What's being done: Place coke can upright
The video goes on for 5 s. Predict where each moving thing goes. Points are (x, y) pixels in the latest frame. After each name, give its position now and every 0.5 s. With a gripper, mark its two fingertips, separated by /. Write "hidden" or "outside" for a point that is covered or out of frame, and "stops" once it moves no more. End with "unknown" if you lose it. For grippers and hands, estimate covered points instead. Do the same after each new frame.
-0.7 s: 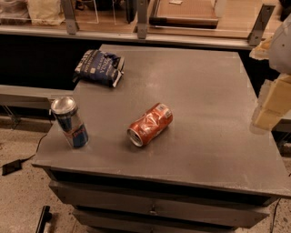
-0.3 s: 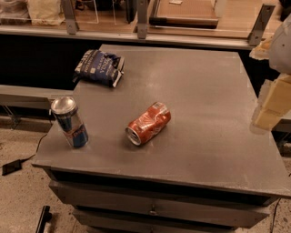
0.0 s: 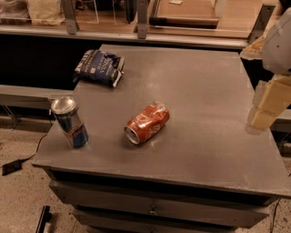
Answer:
red Coca-Cola can: (147, 123) (148, 123) (149, 124) (149, 124) (148, 124) (149, 124) (148, 123) (149, 118) (161, 104) (174, 90) (173, 87)
robot gripper with yellow fingers: (241, 56)/(252, 132) (183, 59)/(211, 130) (144, 73)/(182, 134) (123, 89)/(167, 141) (118, 97)/(167, 147) (118, 110)/(162, 152) (121, 115)/(153, 147) (125, 112)/(148, 138) (139, 93)/(157, 117) (156, 74)/(169, 94) (158, 67)/(169, 88)

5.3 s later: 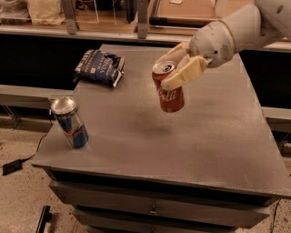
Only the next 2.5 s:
red Coca-Cola can: (168, 86) (174, 98) (173, 111) (169, 124) (166, 129) (163, 130)
robot gripper with yellow fingers: (156, 65)/(165, 86) (163, 75)/(172, 98) (164, 86)/(171, 112) (162, 99)/(166, 127) (160, 103)/(162, 133) (158, 100)/(160, 132)

